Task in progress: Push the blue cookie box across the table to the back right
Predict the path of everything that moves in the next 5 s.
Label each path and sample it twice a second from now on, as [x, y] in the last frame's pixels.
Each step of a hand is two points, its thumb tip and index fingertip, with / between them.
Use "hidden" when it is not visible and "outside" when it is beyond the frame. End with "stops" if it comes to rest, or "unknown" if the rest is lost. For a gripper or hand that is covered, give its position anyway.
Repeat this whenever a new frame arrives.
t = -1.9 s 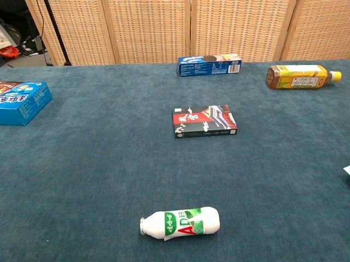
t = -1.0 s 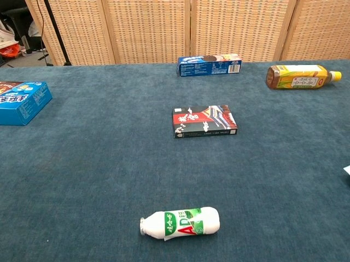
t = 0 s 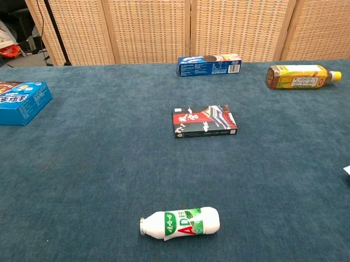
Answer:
large blue chocolate chip cookie box: [5, 103] [5, 103] [5, 103] [26, 108] [48, 116] [69, 138] [91, 155] [112, 166] stops
left robot hand: outside outside outside [0, 80]/[10, 83] [8, 88]/[38, 93] [29, 102]/[66, 110] [59, 101]/[97, 111] [86, 102]/[125, 111] [67, 83]/[107, 86] [49, 101]/[87, 74] [34, 147]/[84, 90]

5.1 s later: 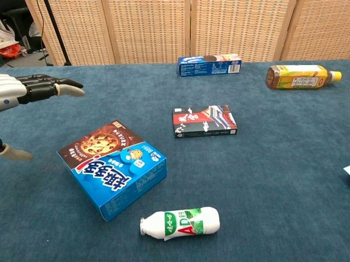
large blue chocolate chip cookie box: [112, 166] [112, 166] [115, 166] [128, 162] [133, 159] [138, 154] [138, 154] [138, 154] [141, 155] [160, 158] [191, 162]
left robot hand: [32, 158]/[84, 94] [58, 186]/[118, 123] [85, 191]/[146, 131] [116, 192]/[177, 134] [138, 192]/[197, 130] [155, 181]/[212, 120] [118, 155]/[172, 89] [79, 139]/[123, 85] [97, 141]/[139, 90] [122, 147]/[168, 96] [146, 153]/[195, 99]

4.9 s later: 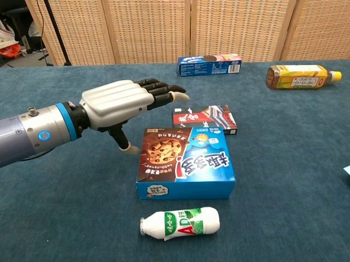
large blue chocolate chip cookie box: [185, 162] [215, 164] [229, 164] [229, 164] [229, 164] [229, 164] [229, 164] [229, 164] [229, 164] [229, 164] [261, 160]
left robot hand: [141, 152]/[189, 99] [168, 154]/[218, 100] [183, 150]/[230, 95] [87, 108]/[126, 41] [29, 83]/[63, 9] outside outside outside outside outside outside
right robot hand: outside outside outside outside outside [310, 92]/[242, 23] [228, 71]/[173, 84] [179, 130]/[133, 144] [183, 160]/[145, 175] [192, 154]/[171, 167] [221, 154]/[213, 166]

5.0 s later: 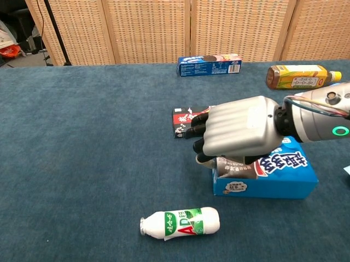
large blue chocolate chip cookie box: [261, 160] [284, 157] [290, 156] [290, 156] [290, 156] [290, 155] [289, 153] [291, 142] [289, 127] [287, 110] [286, 105]
right robot hand: [221, 154]/[213, 166] [244, 151]/[236, 162] [243, 141]/[226, 153] [273, 151]/[223, 121] [286, 162]/[219, 108] [280, 177]/[216, 124] [282, 188]/[218, 135] [292, 167]/[234, 121] [293, 147]/[242, 102] [291, 122]/[249, 77] [272, 83]/[222, 37]

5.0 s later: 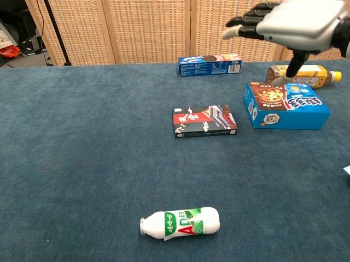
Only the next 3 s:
large blue chocolate chip cookie box: [286, 105] [286, 105] [286, 105] [288, 106] [316, 108] [333, 112] [335, 113]
right robot hand: [272, 83]/[222, 37] [226, 46]/[215, 65] [223, 69]/[216, 86] [244, 85]/[240, 100] [280, 93]/[277, 108] [294, 98]/[289, 112] [283, 61]/[270, 79]

